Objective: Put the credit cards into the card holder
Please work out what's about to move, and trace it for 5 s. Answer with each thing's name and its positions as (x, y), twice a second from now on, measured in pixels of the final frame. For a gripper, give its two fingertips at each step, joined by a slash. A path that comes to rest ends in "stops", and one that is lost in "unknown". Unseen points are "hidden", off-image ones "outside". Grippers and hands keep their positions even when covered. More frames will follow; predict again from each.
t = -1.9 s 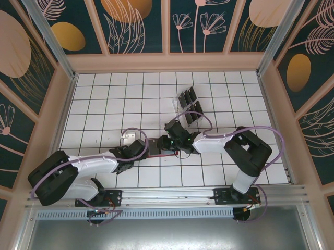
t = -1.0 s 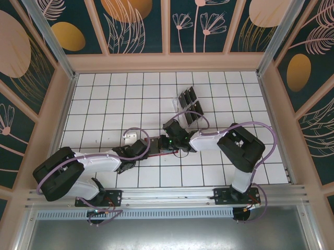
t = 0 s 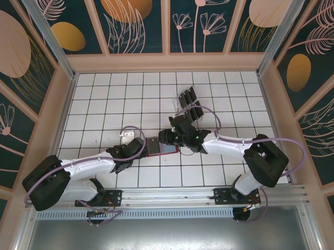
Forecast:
robot's left gripper: (123, 147)/(142, 145) (129, 141)/(147, 140) (129, 141)/(148, 141) (131, 142)/(149, 142) (135, 144)/(153, 145) (140, 145)/(158, 147) (143, 144)/(160, 146) (140, 145)/(158, 147) (140, 145)/(158, 146) (140, 145)/(158, 146) (137, 144)/(155, 144)

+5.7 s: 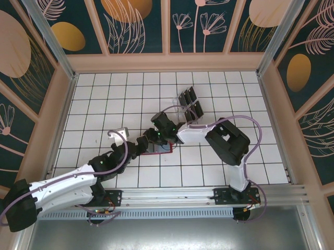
robot's left gripper: (125, 140)/(143, 136) (125, 143)/(142, 140) (125, 145)/(143, 141) (127, 143)/(146, 141) (128, 144)/(146, 142) (129, 144)/(147, 143) (129, 138)/(147, 137) (128, 134)/(146, 132) stops
robot's right gripper: (145, 139)/(151, 141) (143, 138)/(150, 140) (144, 128)/(152, 129) (162, 136)/(170, 135) (169, 139)/(174, 138) (176, 138)/(183, 138) (185, 103)/(193, 104) (187, 113)/(192, 112) stops

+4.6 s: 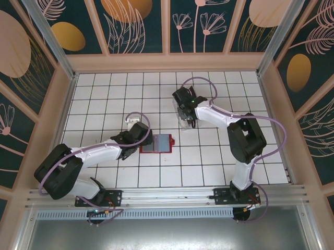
black credit card: (188, 117) (188, 116) (188, 116) (188, 115) (185, 107) (167, 128) (158, 138) (164, 142) (166, 141) (164, 140) (161, 139)
robot's left gripper: (129, 134)/(147, 133) (129, 135)/(147, 133) (129, 135)/(147, 134) (129, 135)/(147, 134) (129, 135)/(147, 134) (126, 135)/(144, 134) (125, 138)/(143, 136) (125, 138)/(143, 137) (125, 141)/(143, 140) stops
robot's right gripper: (188, 113)/(192, 112) (187, 115)/(190, 114) (188, 115)/(190, 114) (188, 115)/(188, 114) (185, 108)/(185, 108) (164, 123)/(164, 123) (159, 137)/(159, 137) (167, 141)/(167, 141) (169, 139)/(169, 139) (164, 135)/(164, 135) (163, 137)/(163, 137)

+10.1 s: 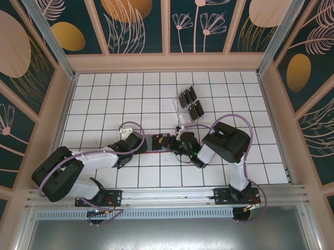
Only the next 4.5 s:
black credit card: (157, 142) (155, 142) (153, 142) (153, 142) (154, 142) (154, 143) (153, 143) (151, 144) stops
robot's left gripper: (124, 145)/(141, 142) (124, 145)/(141, 142) (124, 145)/(141, 142) (124, 144)/(141, 141) (122, 142)/(140, 139) (118, 145)/(135, 141) stops
robot's right gripper: (160, 140)/(160, 140) (159, 141)/(159, 141) (155, 140)/(156, 140) (155, 136)/(158, 139) (154, 132)/(159, 134) (156, 134)/(160, 135) (156, 137)/(159, 137) (152, 138)/(154, 138) (150, 139)/(155, 140) (151, 143)/(155, 144)

